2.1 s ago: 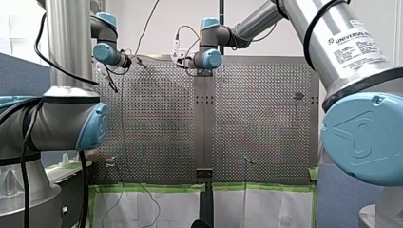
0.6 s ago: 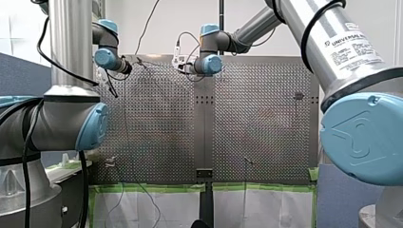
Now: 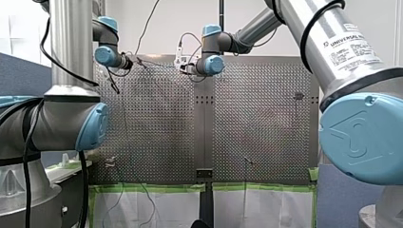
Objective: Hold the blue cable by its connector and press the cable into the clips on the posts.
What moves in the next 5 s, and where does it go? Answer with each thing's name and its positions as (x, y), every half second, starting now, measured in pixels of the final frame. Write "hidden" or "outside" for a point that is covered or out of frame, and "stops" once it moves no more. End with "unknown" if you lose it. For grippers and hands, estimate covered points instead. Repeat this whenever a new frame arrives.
robot's left gripper: (129, 64) (129, 64) (129, 62) (131, 67) (130, 67) (129, 67) (128, 69) (124, 73) (125, 74) (128, 69) (129, 61)
robot's right gripper: (182, 68) (185, 68) (188, 68) (191, 66) (190, 70) stops

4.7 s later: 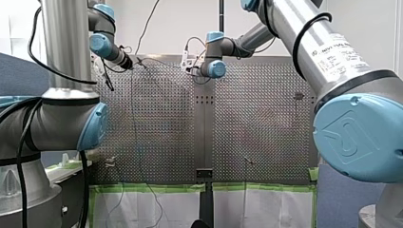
robot's left gripper: (129, 64) (130, 61) (132, 60) (132, 59) (134, 60) (134, 61) (138, 61) (140, 59) (144, 53) (148, 60) (152, 62)

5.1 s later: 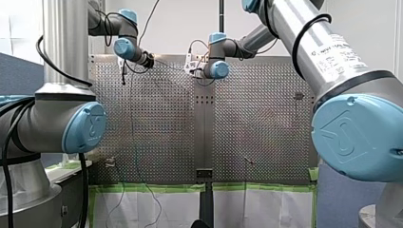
blue cable: (134, 127) (134, 127) (134, 127) (134, 127) (132, 127) (131, 125) (134, 125) (136, 125) (140, 125) (145, 126) (148, 126)
robot's left gripper: (152, 62) (150, 61) (149, 61) (146, 62) (148, 65) (154, 81) (158, 96) (163, 113) (170, 122) (176, 132) (184, 133)
robot's right gripper: (193, 72) (193, 72) (193, 73) (192, 73) (193, 79) (195, 92) (198, 102) (202, 112) (208, 132) (217, 146) (226, 156)

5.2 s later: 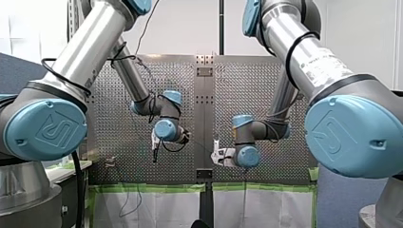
blue cable: (150, 126) (154, 126) (158, 126) (162, 126) (164, 127) (167, 127) (169, 128) (169, 130) stops
robot's left gripper: (186, 137) (192, 147) (198, 158) (207, 165) (214, 175) (221, 166) (226, 163) (232, 161) (235, 161) (238, 158) (244, 161)
robot's right gripper: (229, 158) (238, 167) (248, 176) (260, 170) (268, 169) (278, 167) (275, 167) (269, 168) (274, 166) (279, 162) (283, 162)

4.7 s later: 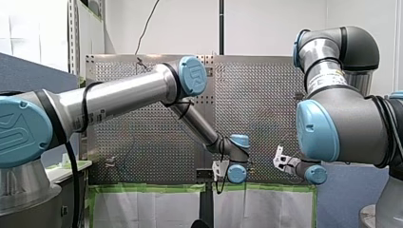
robot's left gripper: (240, 163) (244, 160) (242, 162) (240, 162) (238, 165) (236, 163) (237, 162) (236, 172) (233, 175) (234, 162) (231, 164)
robot's right gripper: (281, 161) (284, 165) (285, 171) (283, 171) (283, 171) (283, 170) (283, 169) (282, 169) (282, 168) (283, 166) (283, 165)

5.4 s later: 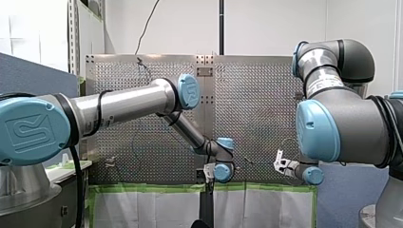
robot's left gripper: (231, 166) (227, 164) (225, 162) (224, 161) (226, 162) (229, 165) (233, 158) (234, 172) (239, 172) (244, 167) (250, 165)
robot's right gripper: (283, 165) (284, 166) (287, 160) (292, 157) (292, 157) (291, 157) (290, 160) (289, 166) stops

